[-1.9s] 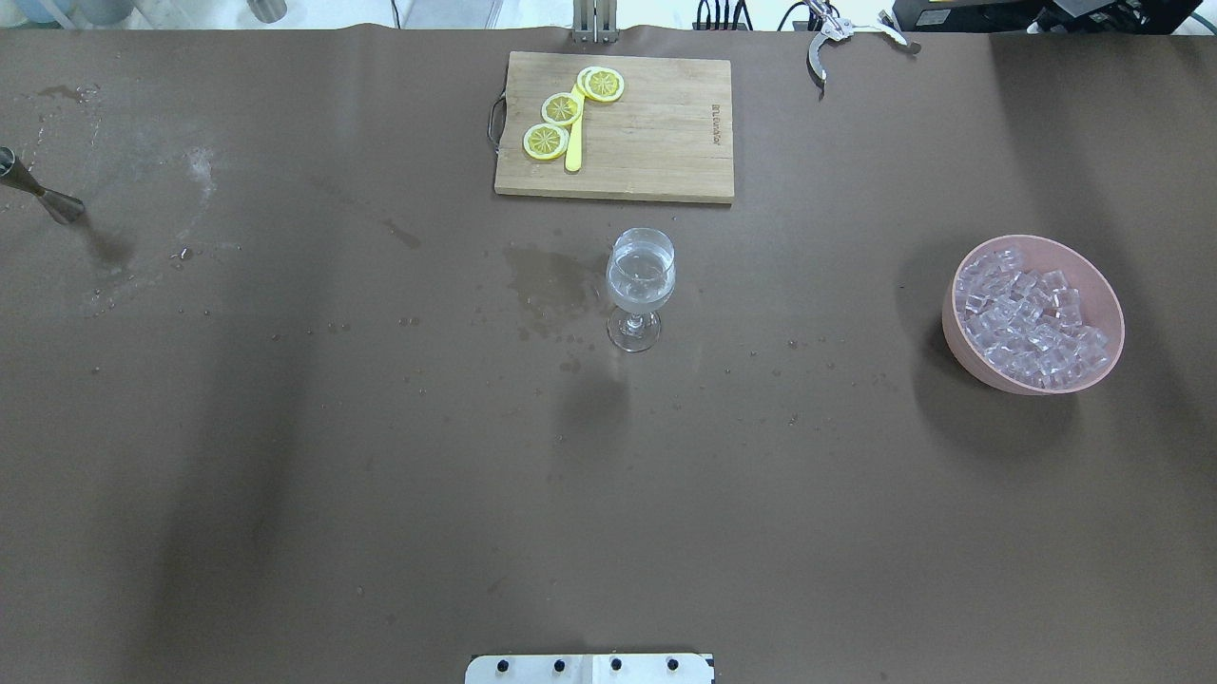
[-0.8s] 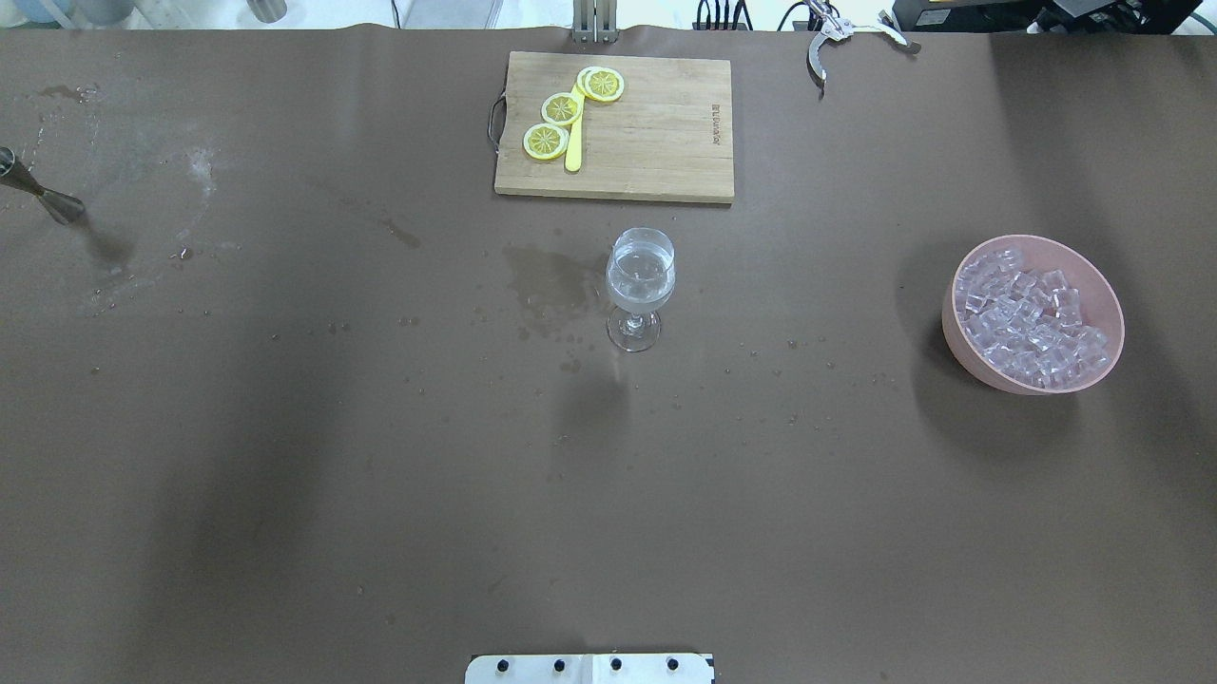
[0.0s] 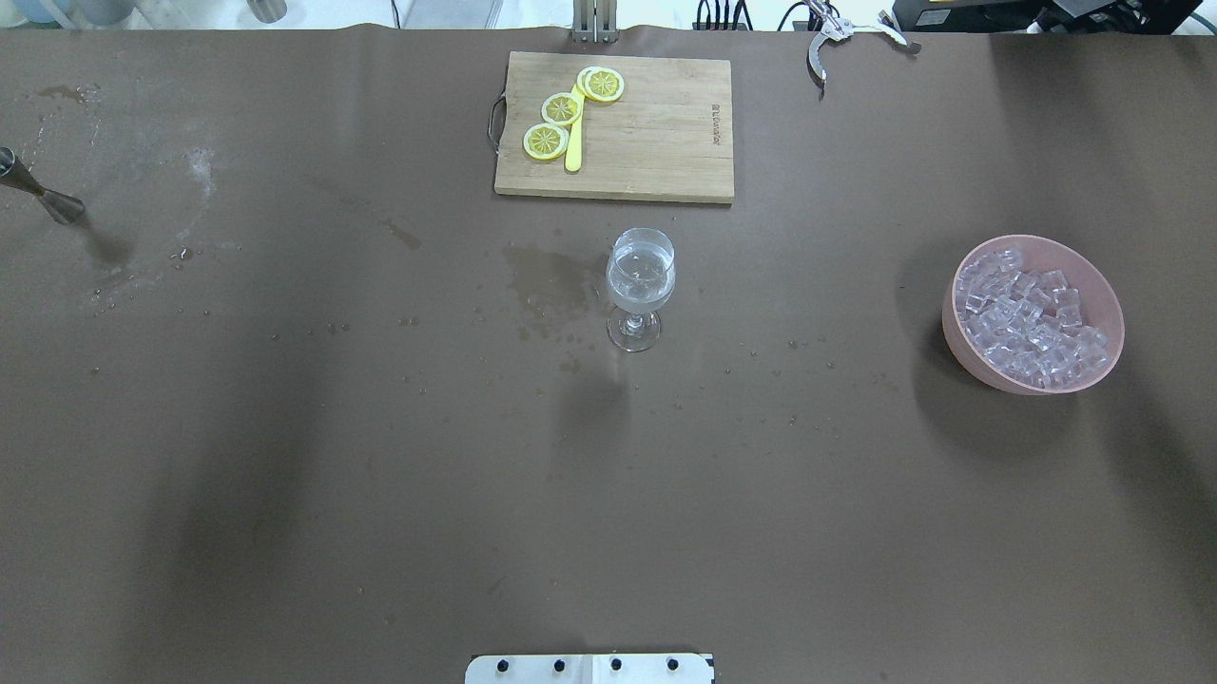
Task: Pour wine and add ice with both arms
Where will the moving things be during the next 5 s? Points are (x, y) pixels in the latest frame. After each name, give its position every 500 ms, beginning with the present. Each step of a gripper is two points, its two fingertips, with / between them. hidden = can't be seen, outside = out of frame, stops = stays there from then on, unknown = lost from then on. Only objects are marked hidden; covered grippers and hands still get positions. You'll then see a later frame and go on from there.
robot's left gripper: outside outside outside/(10, 137) (57, 139)/(87, 145) (58, 146)/(93, 154) (54, 147)/(90, 156) (81, 163)/(117, 172) (86, 167)/(122, 176) (101, 166)/(136, 175) stops
robot's right gripper: outside outside (1172, 228)/outside (1097, 264)/(1181, 286) (1064, 285)/(1148, 302) (1030, 305)/(1107, 310) (1040, 332)/(1105, 333) (1033, 344)/(1088, 343) (1030, 354)/(1080, 352) stops

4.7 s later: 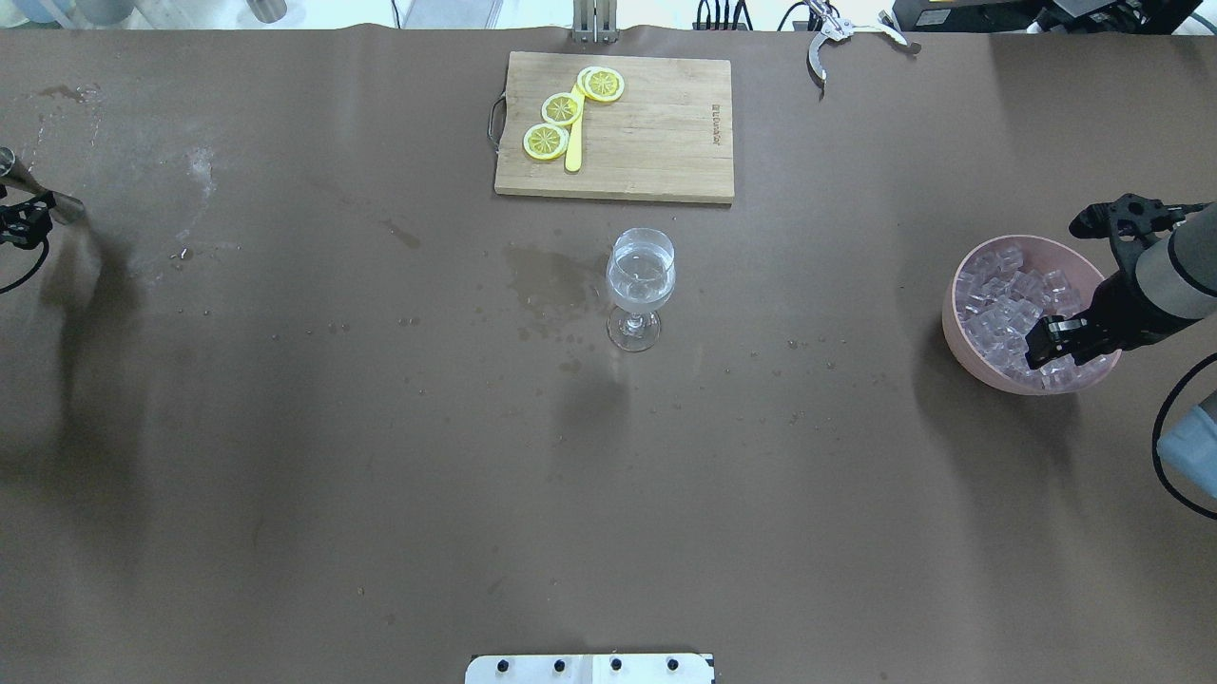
steel jigger: (36, 186) (36, 186) (36, 186) (36, 186) (36, 186) (36, 186) (34, 186) (33, 185) (36, 179) (45, 139) (57, 72)
clear ice cube: (1050, 361) (1050, 361) (1048, 360) (1048, 350) (1037, 299) (997, 233) (952, 190) (936, 175) (937, 173) (941, 168) (950, 156)
robot's left gripper: (101, 166)/(139, 176) (106, 162)/(144, 171) (113, 156)/(151, 165) (113, 160)/(148, 168) (118, 158)/(148, 165) (120, 159)/(145, 164) (120, 160)/(142, 165) (122, 161)/(139, 165) (129, 156)/(143, 159) (140, 122)/(154, 125) (152, 72)/(167, 75)
robot's right gripper: (1035, 357)/(1081, 355) (1040, 358)/(1071, 356) (1044, 356)/(1062, 355) (1041, 352)/(1059, 352) (1040, 301)/(1059, 302) (980, 229)/(1001, 230) (927, 185)/(948, 187) (920, 176)/(941, 178) (922, 175)/(943, 177) (924, 171)/(945, 173) (931, 160)/(953, 163)

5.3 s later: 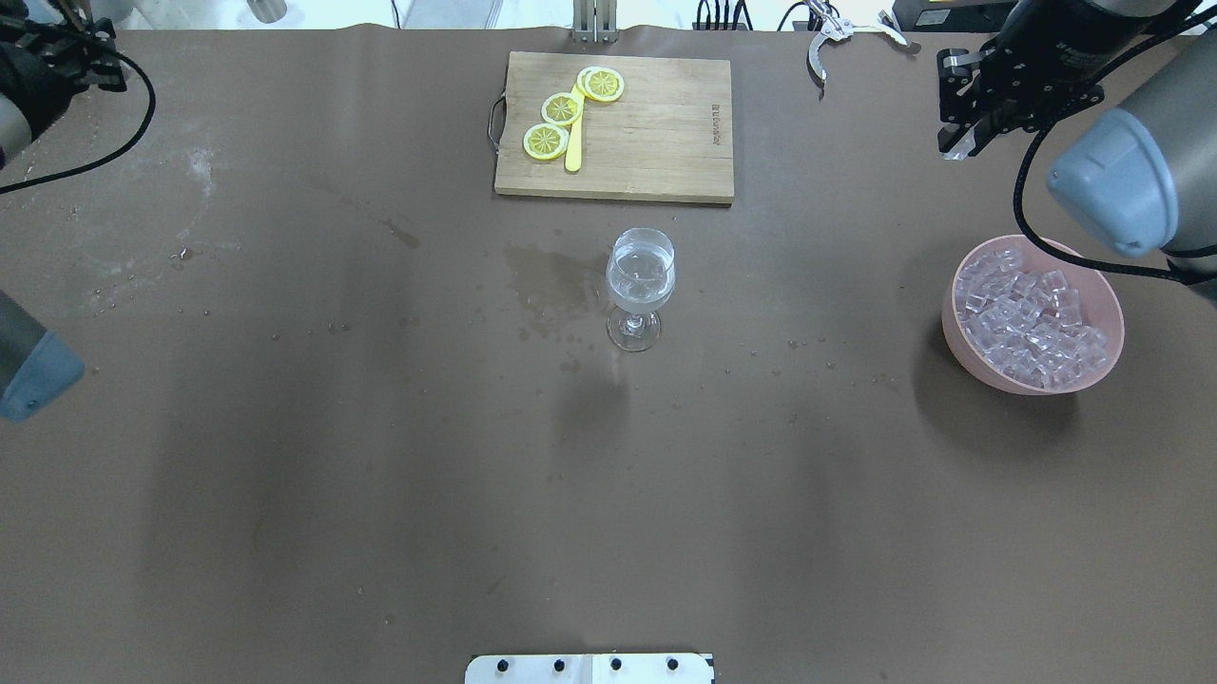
steel jigger: (70, 11) hidden (416, 60) (474, 111) (504, 109) (530, 107) (549, 121) (569, 166) (578, 183) stops
clear ice cube: (960, 144) (979, 127) (990, 113) (1005, 94) (1008, 94) (1010, 96) (1010, 99) (1014, 97) stops
robot's left gripper: (175, 17)/(192, 22) outside (430, 67)/(449, 76) (482, 111)/(500, 121) (512, 106)/(528, 118) (529, 95)/(544, 108) (551, 104)/(564, 117) (572, 142)/(583, 154) (581, 157)/(590, 169) stops
robot's right gripper: (943, 148)/(965, 150) (961, 131)/(982, 130) (969, 116)/(991, 114) (982, 98)/(1005, 95) (992, 87)/(1015, 84) (987, 101)/(1010, 98) (987, 104)/(1010, 101) (990, 101)/(1013, 98) stops

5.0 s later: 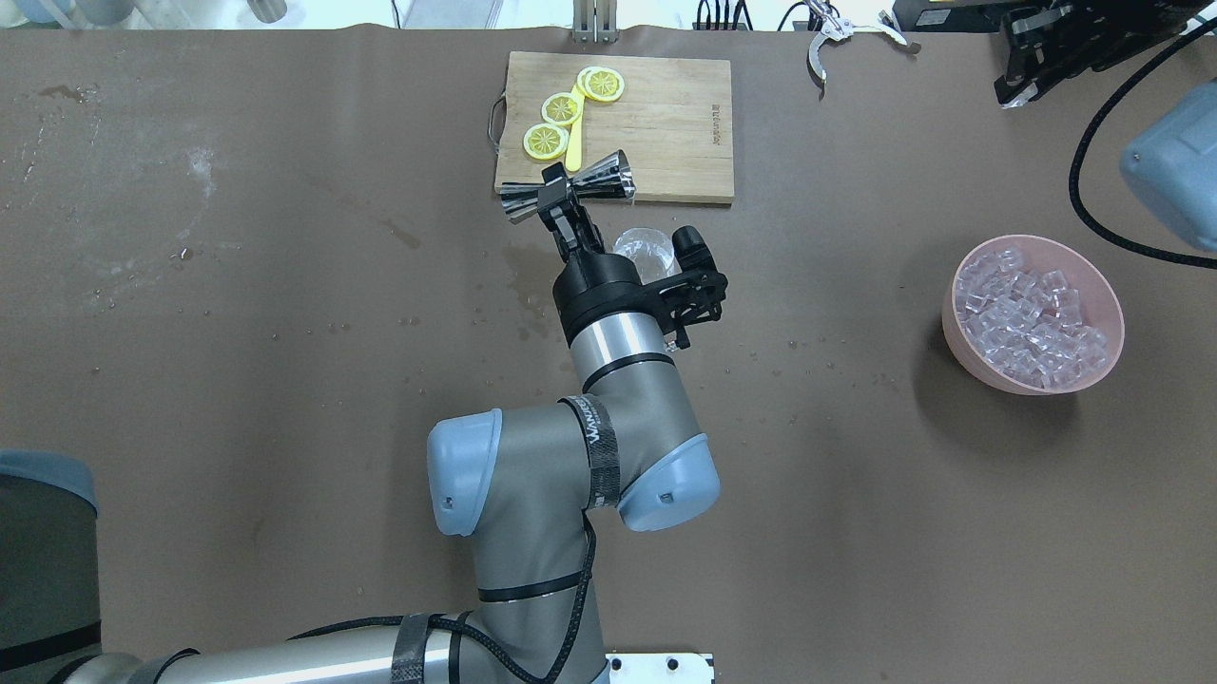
steel jigger: (571, 188) (567, 164) (428, 43) (287, 38) (149, 69) (12, 101) (14, 130) (16, 160) (19, 190) (19, 214) (17, 235)
clear ice cube: (1021, 97) (1019, 97) (977, 117) (889, 136) (791, 156) (692, 175) (675, 194) (659, 213) (642, 232) stops
robot's left gripper: (578, 158)/(585, 170) (571, 140)/(582, 153) (468, 65)/(486, 77) outside/(282, 6) (160, 26)/(177, 31) (118, 81)/(134, 84) (83, 107)/(97, 110) (93, 124)/(107, 127) (115, 161)/(128, 163) (113, 181)/(127, 183) (112, 192)/(125, 194)
robot's right gripper: (997, 100)/(1020, 97) (995, 100)/(1018, 98) (963, 116)/(986, 115) (847, 150)/(869, 151) (755, 143)/(775, 146) (695, 171)/(714, 173) (658, 210)/(677, 212) (653, 219)/(671, 221) stops

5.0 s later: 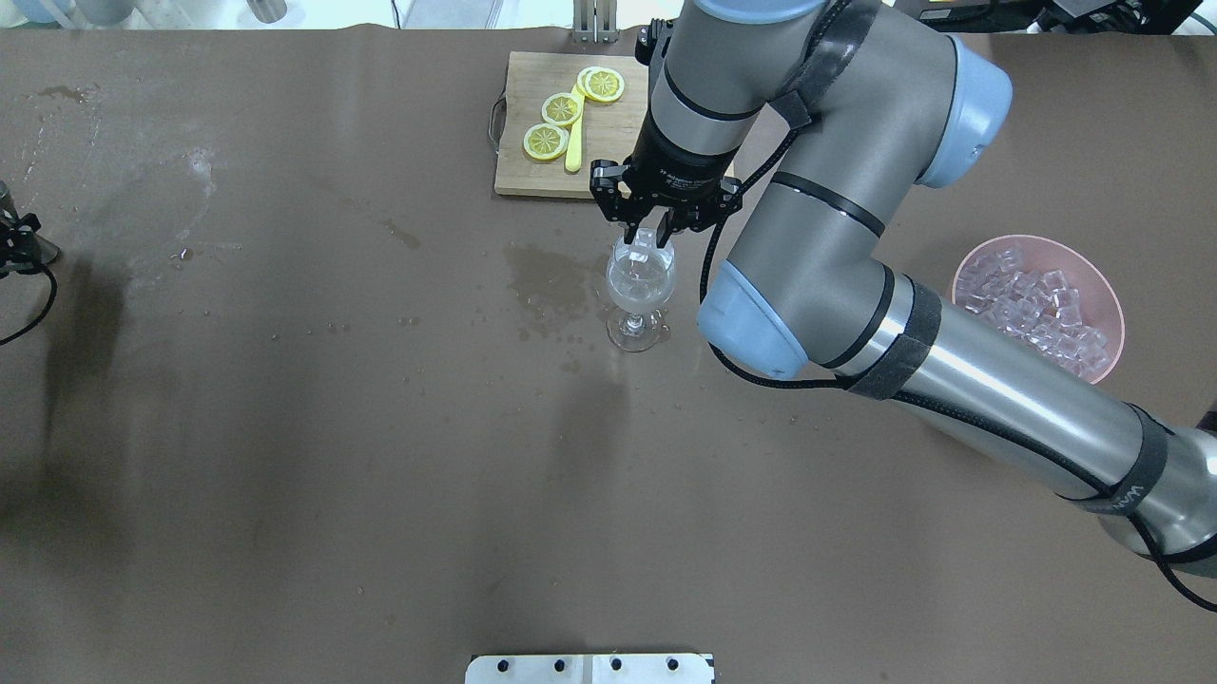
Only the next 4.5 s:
clear ice cube: (643, 241) (641, 271) stops
robot's left gripper: (112, 192)/(125, 194) (110, 194)/(126, 197) (92, 200)/(129, 206) (80, 219)/(136, 232) (9, 225)/(67, 239) outside outside outside outside outside
robot's right gripper: (647, 226)/(671, 229) (644, 224)/(680, 229) (707, 180)/(750, 188) (848, 156)/(893, 160) (982, 203)/(1030, 202) (1070, 254)/(1116, 250) (1084, 257)/(1129, 252) (1078, 256)/(1142, 250) (1111, 229)/(1194, 225) outside

